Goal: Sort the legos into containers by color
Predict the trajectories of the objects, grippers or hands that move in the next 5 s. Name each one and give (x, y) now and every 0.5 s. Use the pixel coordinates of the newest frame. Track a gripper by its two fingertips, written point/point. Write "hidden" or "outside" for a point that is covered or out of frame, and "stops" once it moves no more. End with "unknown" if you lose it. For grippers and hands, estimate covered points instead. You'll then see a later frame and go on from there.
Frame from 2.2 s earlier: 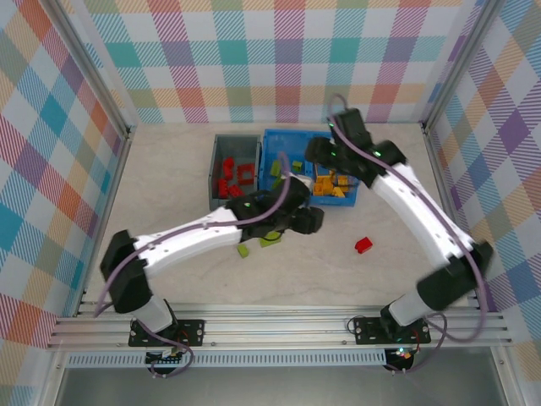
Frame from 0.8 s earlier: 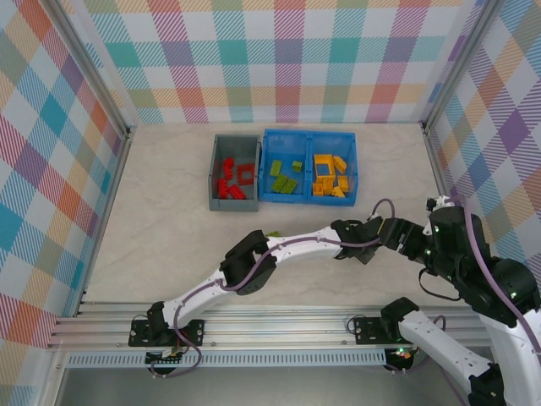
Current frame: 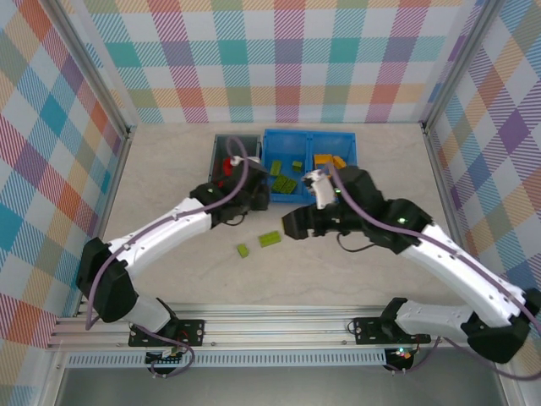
long green lego brick: (270, 239) (270, 239) (270, 239) (270, 239) (270, 239) (269, 239) (271, 227) (280, 196) (288, 165) stops
robot's left gripper: (253, 192)/(263, 193) (233, 190)/(241, 187) (234, 190)/(250, 185) (220, 180)/(241, 175) (208, 208)/(228, 209) (212, 213)/(233, 213) (212, 213)/(233, 213) (237, 204)/(257, 203) (254, 194)/(278, 193) (259, 195)/(283, 194) (238, 202)/(262, 198)
robot's right gripper: (282, 222)/(301, 214) (235, 233)/(253, 221) (235, 234)/(255, 224) (256, 227)/(279, 232) (261, 228)/(277, 243) (262, 234)/(272, 248) (266, 233)/(272, 241) (281, 174)/(291, 176) (284, 162)/(293, 162) (281, 162)/(293, 163) (278, 156)/(292, 157)

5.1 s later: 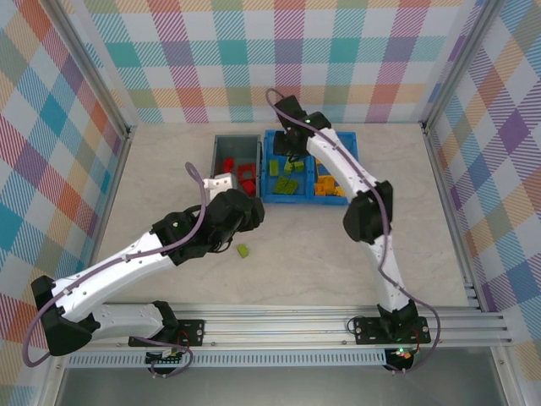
small green lego brick: (243, 250) hidden hidden hidden hidden hidden hidden hidden (298, 171) stops
robot's left gripper: (231, 209)/(256, 204) (226, 249)/(249, 242) (236, 253)/(250, 249) (251, 232)/(257, 231) (289, 175)/(295, 173) (292, 170)/(298, 168) (289, 174)/(301, 171) (248, 164)/(276, 155) (156, 217)/(189, 205) (152, 227)/(182, 218) (166, 203)/(195, 198)
robot's right gripper: (279, 150)/(293, 150) (290, 233)/(304, 226) (301, 263)/(313, 258) (298, 244)/(313, 240) (306, 187)/(323, 188) (298, 182)/(315, 185) (296, 181)/(313, 184) (320, 175)/(352, 179) (375, 203)/(407, 212) (356, 206)/(385, 208) (356, 196)/(384, 196)

